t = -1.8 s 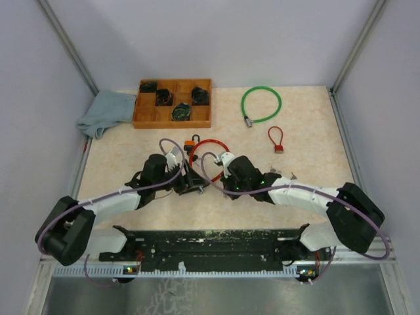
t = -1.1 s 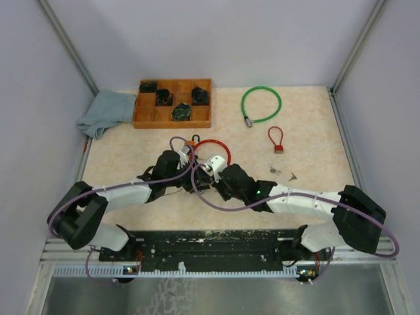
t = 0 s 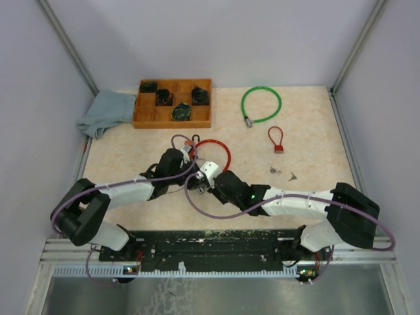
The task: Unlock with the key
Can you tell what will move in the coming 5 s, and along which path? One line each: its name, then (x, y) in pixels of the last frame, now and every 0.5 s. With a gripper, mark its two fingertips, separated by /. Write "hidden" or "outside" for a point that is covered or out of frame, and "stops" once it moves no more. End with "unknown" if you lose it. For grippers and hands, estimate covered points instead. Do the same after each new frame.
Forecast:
red cable lock: (210, 163) (210, 163) (210, 163) (210, 163) (210, 163) (210, 163) (210, 163) (210, 163) (210, 163) (218, 168) (223, 168)
silver keys on a ring: (203, 187) (215, 176) (215, 176) (216, 177) (217, 178) (218, 179) (220, 179) (223, 180) (228, 184) (230, 185) (224, 189)
robot's left gripper: (213, 182)/(213, 182) (212, 169)/(212, 169) (214, 170)/(214, 170) (215, 171)/(215, 171) (215, 173)/(215, 173) (215, 175)/(215, 175) (215, 172)/(215, 175) (197, 169)/(208, 170) (188, 181)/(201, 179) (195, 184)/(202, 183) (202, 180)/(203, 180)
robot's right gripper: (214, 190)/(216, 187) (217, 178)/(223, 171) (216, 178)/(221, 171) (215, 180)/(216, 177) (217, 181)/(218, 176) (217, 179)/(217, 178) (217, 180)/(217, 179) (226, 177)/(226, 177) (231, 183)/(231, 183) stops

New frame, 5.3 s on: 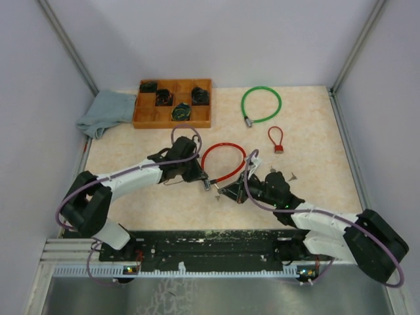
red cable lock: (223, 164) (221, 165) (223, 163) (223, 161) (223, 162) (224, 162) (222, 161) (220, 161) (219, 160) (216, 158) (215, 160)
silver keys on a ring: (218, 193) (218, 198) (217, 198) (217, 196) (218, 196) (218, 196) (218, 195) (218, 194) (217, 188) (215, 182) (214, 185)
robot's left gripper: (205, 176)/(206, 176) (205, 179)/(206, 178) (209, 177)/(210, 176) (209, 176)/(210, 175) (209, 176)/(210, 175) (210, 179)/(211, 177) (210, 180)/(210, 179) (210, 179)/(211, 178) (209, 189)/(214, 181) (201, 189)/(206, 178) (206, 179)/(210, 169)
robot's right gripper: (220, 189)/(220, 189) (218, 196)/(218, 196) (218, 196)/(218, 196) (218, 193)/(218, 193) (217, 192)/(217, 193) (219, 193)/(219, 193) (219, 192)/(219, 192) (218, 188)/(218, 189) (217, 184)/(217, 184) stops

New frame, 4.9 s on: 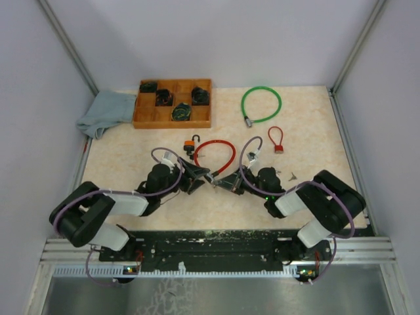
robot's left gripper: (204, 180)/(209, 169) (212, 175)/(214, 171) (211, 173)/(213, 169) (211, 178)/(213, 175) (209, 179)/(212, 175) (208, 180)/(211, 177) (208, 181)/(211, 177) (209, 179)/(211, 175) stops
robot's right gripper: (215, 182)/(215, 182) (215, 183)/(215, 183) (213, 180)/(213, 180) (215, 180)/(221, 175) (219, 199)/(222, 189) (215, 193)/(216, 186) (213, 192)/(214, 188) (212, 186)/(212, 185) stops

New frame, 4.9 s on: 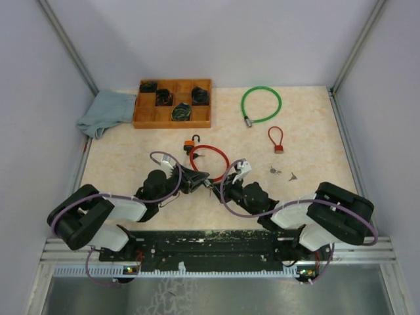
red cable lock: (209, 165) (215, 159) (218, 159) (216, 158) (215, 158) (215, 160) (216, 162) (215, 163) (215, 163) (214, 163) (212, 165)
silver keys on a ring: (211, 188) (210, 189) (202, 187) (198, 185) (203, 184) (209, 185) (212, 187) stops
robot's left gripper: (207, 177)/(208, 174) (209, 174)/(211, 172) (208, 168)/(210, 169) (205, 165)/(207, 166) (201, 170)/(204, 168) (206, 175)/(209, 171) (205, 181)/(209, 177) stops
robot's right gripper: (209, 185)/(209, 185) (217, 187)/(225, 180) (210, 191)/(218, 186) (203, 185)/(212, 180) (201, 190)/(209, 186) (209, 191)/(214, 187) (212, 191)/(216, 186) (207, 186)/(211, 181) (208, 191)/(212, 186) (211, 190)/(212, 189) (213, 189)/(213, 189)

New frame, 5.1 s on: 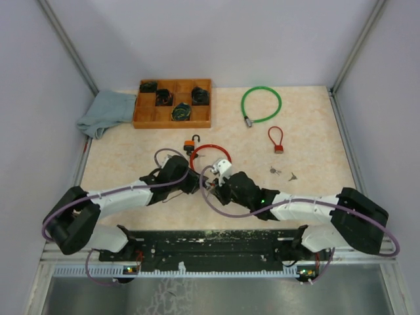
red cable lock: (211, 165) (211, 167) (209, 164) (209, 165) (209, 164) (209, 164) (209, 164) (209, 165) (208, 166) (199, 169) (190, 169)
silver keys on a ring: (210, 190) (210, 191) (201, 184) (202, 186) (201, 186) (201, 186) (201, 186) (200, 186) (201, 189) (201, 194) (201, 194)
robot's left gripper: (204, 183)/(207, 178) (203, 184)/(206, 180) (194, 179)/(196, 174) (196, 181)/(199, 176) (197, 179)/(199, 176) (197, 179)/(199, 176) (198, 179)/(200, 176) (197, 180)/(199, 176) (198, 181)/(199, 177) (195, 184)/(196, 180) (193, 183)/(194, 179)
robot's right gripper: (211, 190)/(212, 189) (211, 192)/(211, 192) (210, 200)/(210, 200) (206, 186)/(213, 179) (197, 188)/(206, 185) (196, 191)/(202, 189) (196, 189)/(201, 188) (196, 192)/(200, 190) (201, 193)/(202, 192) (202, 196)/(203, 195) (202, 193)/(203, 191)

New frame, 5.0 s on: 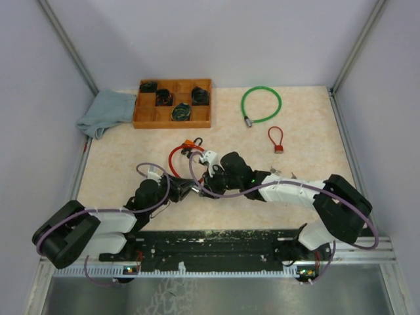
red cable lock: (190, 169) (188, 171) (194, 174) (195, 170) (195, 156) (193, 141) (193, 137) (198, 138) (194, 139) (186, 139) (177, 138)
silver keys on a ring: (201, 194) (203, 197) (209, 202) (208, 198) (207, 190) (206, 185) (203, 183) (202, 184) (204, 185) (204, 182) (201, 179)
robot's left gripper: (193, 183)/(194, 179) (190, 189)/(192, 183) (196, 196)/(198, 185) (201, 190)/(202, 188) (199, 175)/(200, 174) (196, 166)/(198, 167) (195, 164)/(196, 166) (196, 165)/(197, 167) (197, 168)/(198, 171) (193, 166)/(195, 168) (188, 165)/(190, 166)
robot's right gripper: (202, 193)/(203, 191) (204, 197)/(205, 196) (208, 201)/(209, 200) (205, 196)/(206, 195) (209, 185)/(214, 180) (205, 185)/(209, 181) (202, 183)/(203, 181) (201, 182)/(201, 182) (204, 182)/(204, 182) (202, 180)/(202, 180) (199, 176)/(201, 172)

